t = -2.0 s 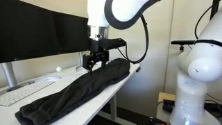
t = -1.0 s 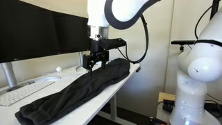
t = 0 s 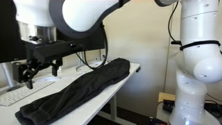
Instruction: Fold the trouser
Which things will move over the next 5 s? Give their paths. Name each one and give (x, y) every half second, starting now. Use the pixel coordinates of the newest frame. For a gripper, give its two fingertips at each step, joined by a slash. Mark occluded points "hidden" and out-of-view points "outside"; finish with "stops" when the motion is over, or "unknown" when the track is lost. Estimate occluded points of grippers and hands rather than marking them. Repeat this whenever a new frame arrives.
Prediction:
black trousers: (79, 91) (79, 91) (79, 91) (79, 91) (79, 91) (79, 91) (79, 91) (79, 91) (79, 91) (78, 90) (70, 83)
gripper: (54, 75)/(32, 87) (23, 92)/outside (22, 87)/outside (31, 91)/(0, 111) (38, 98)/(8, 119) (41, 103)/(11, 124) (43, 105)/outside (42, 111)/(26, 124) (36, 116)/(33, 119) (33, 109)/(31, 111) (25, 81)/(23, 83)

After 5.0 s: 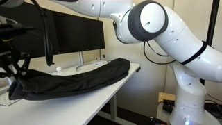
black trousers: (70, 83) (63, 77) (58, 77) (57, 67) (62, 61) (68, 53) (78, 48) (87, 47) (91, 49) (96, 51) (100, 53)
gripper: (25, 81)/(23, 83) (16, 66)/(13, 67) (2, 57)/outside (16, 30)/(13, 30) (34, 18)/(31, 18) (43, 8)/(41, 8) outside outside (86, 2)/(85, 3) (95, 7)/(94, 7) (102, 11)/(101, 11)

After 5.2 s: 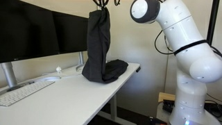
black trousers: (101, 54) (100, 48) (99, 45) (99, 45) (99, 48) (101, 55) (104, 59) (107, 60) (108, 62) (108, 64) (108, 65)
gripper: (104, 12)/(103, 12) (100, 3)/(99, 3) outside outside (98, 2)/(97, 2) (101, 14)/(100, 14) (109, 22)/(108, 22) (119, 24)/(118, 24) (120, 29)/(119, 29) (118, 34)/(118, 34) (119, 38)/(119, 38)

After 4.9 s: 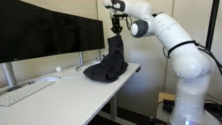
black trousers: (108, 65) (109, 66) (109, 66) (109, 65) (109, 66) (108, 68) (107, 69) stops
gripper: (119, 37)/(118, 37) (120, 40)/(120, 40) (121, 42)/(121, 42) (119, 42)/(118, 42) (119, 42)/(119, 42) (120, 42)/(118, 43) (120, 41)/(115, 43) (117, 40)/(111, 42) (109, 41)/(102, 43) (99, 38)/(91, 40) (94, 34)/(84, 36)

